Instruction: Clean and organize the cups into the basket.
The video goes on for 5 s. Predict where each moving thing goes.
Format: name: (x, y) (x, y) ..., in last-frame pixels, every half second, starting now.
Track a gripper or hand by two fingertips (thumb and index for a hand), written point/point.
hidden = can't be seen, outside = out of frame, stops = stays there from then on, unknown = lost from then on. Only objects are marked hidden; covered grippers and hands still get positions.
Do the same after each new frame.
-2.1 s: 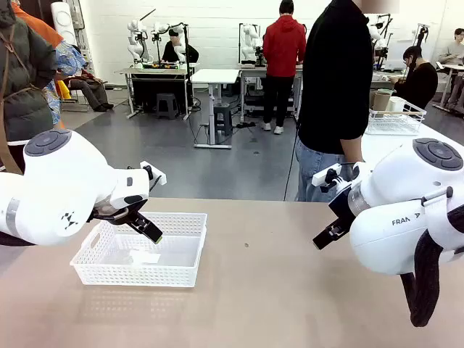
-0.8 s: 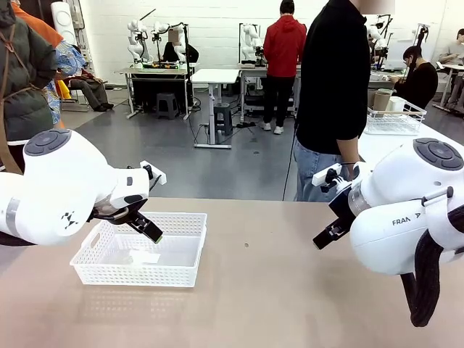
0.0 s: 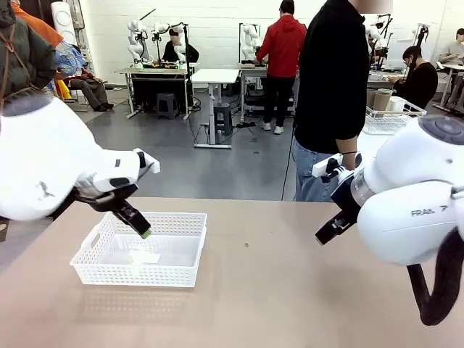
brown cup: (381, 104) (381, 104) hidden (378, 102) (398, 79) (400, 78) (395, 81) (385, 79) (378, 79) (377, 84) (378, 116)
blue towel: hidden hidden hidden hidden (410, 88) (408, 99) (407, 109) (410, 102) (392, 99) (384, 120) (382, 124)
hand on the left: (355, 174)/(353, 185) (400, 131)/(407, 138) outside outside (399, 65)/(410, 68) (405, 69)/(415, 74) (408, 73)/(417, 78) (398, 67)/(404, 68) (394, 65)/(400, 66) (400, 74)/(406, 78) (398, 98)/(403, 104)
hand on the right: outside (378, 107)/(381, 113) outside (377, 91)/(381, 96) (384, 72)/(390, 71) (388, 71)/(397, 69) (389, 73)/(399, 71) (378, 73)/(385, 70) outside outside (391, 90)/(399, 93)
robot's left gripper: (147, 235)/(125, 217) (103, 238)/(86, 214) (104, 239)/(87, 216) (98, 210)/(88, 204) (36, 157)/(33, 177) outside outside outside stops
robot's right gripper: (346, 223)/(320, 240) (374, 237)/(345, 259) (384, 233)/(353, 257) (392, 216)/(366, 217) (442, 191)/(453, 161) outside outside stops

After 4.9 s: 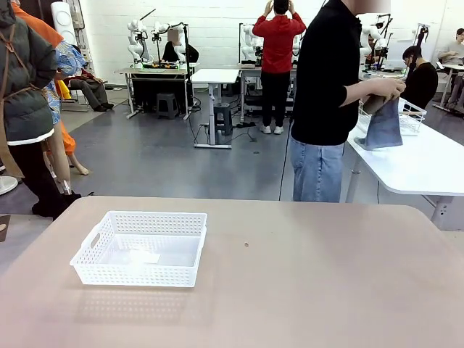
brown cup: (376, 100) (386, 182) (350, 246) stops
blue towel: (382, 123) (384, 125) (386, 136) (381, 135) (375, 125) (364, 117) (361, 115) (360, 116) (365, 120) (371, 122) (378, 113)
hand on the left: (397, 83)/(405, 88) (400, 158)/(395, 169) (371, 214)/(357, 233) (362, 212)/(354, 237) (413, 136)/(414, 148) (384, 93)/(386, 100) (378, 86)/(381, 92) (372, 86)/(378, 94) (383, 89)/(389, 97) (383, 94)/(386, 102) (390, 82)/(395, 90)
hand on the right: (390, 88)/(398, 91) (394, 96)/(402, 101) (397, 101)/(405, 108) (392, 101)/(399, 106) (383, 94)/(390, 95) (372, 83)/(380, 82) (372, 83)/(380, 83) (371, 83)/(379, 84) (381, 86)/(392, 88) (368, 88)/(376, 91) (376, 83)/(384, 82)
robot's left gripper: outside outside outside outside outside outside (35, 276)/(1, 278) (75, 262)/(40, 262) (100, 247)/(66, 247) (97, 251)/(63, 252) (97, 251)/(63, 251)
robot's right gripper: outside outside outside outside outside outside outside outside outside (460, 258)/outside (411, 244)/(430, 267)

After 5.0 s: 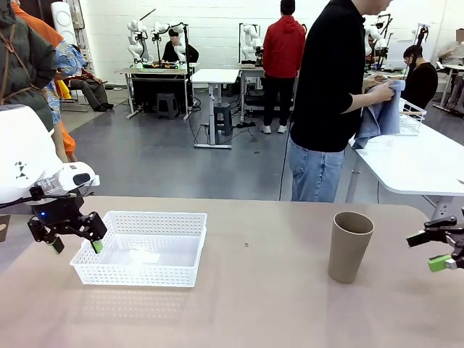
blue towel: (378, 113) (397, 97) (395, 99) (396, 102) (396, 102) (394, 100) (391, 98) stops
hand on the left: (390, 82)/(395, 90) (389, 73)/(401, 72) (395, 74)/(413, 81) (396, 78)/(413, 82) (397, 81)/(413, 82) stops
hand on the right: (376, 83)/(384, 82) (376, 78)/(384, 74) (382, 77)/(394, 72) (382, 78)/(395, 73) (382, 79)/(396, 73) outside outside outside outside outside outside
robot's left gripper: (97, 251)/(63, 251) (97, 250)/(63, 251) (97, 251)/(63, 251) (93, 254)/(59, 252) (92, 257)/(59, 254) (99, 258)/(65, 255) (101, 260)/(67, 257) (102, 259)/(68, 257) (103, 259)/(69, 257) (89, 266)/(83, 266) (90, 267)/(82, 267)
robot's right gripper: (411, 244)/(430, 267) (402, 243)/(421, 265) (403, 242)/(422, 264) (401, 230)/(416, 256) (382, 240)/(394, 264) (370, 241)/(380, 261) (355, 245)/(366, 265) (340, 247)/(352, 268) (329, 255)/(339, 270) (331, 258)/(337, 268) (331, 262)/(333, 265)

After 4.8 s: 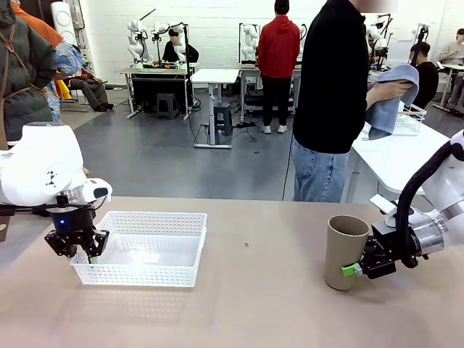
white plastic basket: (141, 249) (141, 249) (143, 248) (177, 247) (218, 246) (241, 246) stops
brown cup: (344, 252) (345, 252) (354, 254) (392, 199) (398, 191) (396, 194) (393, 194) (346, 208) (299, 223) (274, 230) (268, 230)
blue towel: (390, 99) (389, 99) (389, 99) (389, 97) (390, 96) (392, 96) (389, 101) hidden hidden (384, 116) (381, 119)
robot's left gripper: (94, 267)/(78, 267) (87, 267)/(85, 267) (89, 267)/(87, 267) (121, 266)/(119, 266) (165, 264)/(163, 264) (187, 263)/(185, 263) stops
robot's right gripper: (330, 257)/(338, 269) (331, 253)/(342, 272) (339, 254)/(352, 274) (369, 206)/(385, 229) (375, 195)/(391, 218) (373, 198)/(389, 222) (366, 197)/(382, 221) (307, 184)/(311, 208) (298, 227)/(300, 249) (277, 232)/(277, 252) (276, 231)/(275, 251)

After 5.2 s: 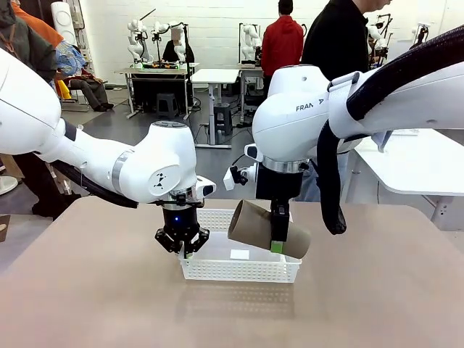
brown cup: (268, 230) (263, 225) (261, 228) (262, 238) (261, 249) (261, 252) stops
brown cup: hidden hidden hidden hidden hidden hidden hidden hidden hidden (379, 95) (376, 139)
blue towel: (378, 122) (378, 120) (378, 121) (377, 122) hidden hidden (378, 120) (382, 116) (389, 111) (394, 113) (392, 115)
hand on the left: outside outside outside outside outside outside outside (391, 87)/(399, 93) (393, 84)/(409, 93) (401, 89)/(409, 99) (396, 121)/(394, 132)
robot's right gripper: (275, 231)/(275, 251) (268, 224)/(271, 245) (264, 227)/(267, 246) (266, 241)/(268, 259) (265, 250)/(266, 268) (267, 250)/(268, 268) (266, 227)/(267, 245) (332, 185)/(341, 206) (415, 206)/(434, 228) (427, 218)/(446, 240) (425, 215)/(445, 237)

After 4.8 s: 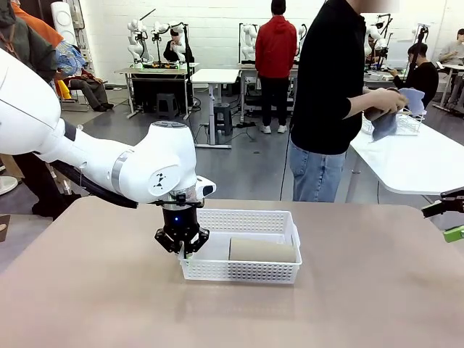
brown cup: (380, 107) (369, 187) (363, 237) (362, 242) (362, 242) (362, 242) (362, 242) (362, 242) (360, 244) (356, 246) (364, 221)
blue towel: (394, 112) (389, 119) (385, 122) (381, 120) (373, 114) (369, 110) (372, 111) (378, 116) (381, 116) (381, 112) (389, 112)
pale green cup: hidden hidden hidden hidden hidden (383, 101) (383, 101) hidden hidden (374, 90) (383, 85)
hand on the left: (401, 96)/(404, 104) (389, 160)/(379, 175) (386, 194)/(380, 205) (391, 175)/(405, 172) (377, 123)/(385, 127) (371, 93)/(376, 100) (384, 91)/(390, 99) (393, 93)/(400, 101) (392, 95)/(398, 103) (387, 95)/(392, 104) (397, 92)/(399, 101)
hand on the right: (377, 93)/(387, 92) (386, 99)/(396, 102) (390, 101)/(399, 106) (386, 98)/(394, 103) (374, 94)/(382, 97) (370, 90)/(378, 93) (370, 90)/(378, 92) (375, 91)/(384, 91) (382, 90)/(392, 89) (385, 87)/(395, 87) (384, 82)/(394, 80)
robot's right gripper: (425, 215)/(444, 237) (426, 215)/(446, 237) (426, 215)/(445, 237) (425, 216)/(445, 238) (404, 232)/(422, 254) (389, 235)/(404, 256) (377, 241)/(389, 261) (360, 242)/(373, 261) (348, 246)/(362, 266) (344, 258)/(347, 262) (344, 243)/(357, 260)

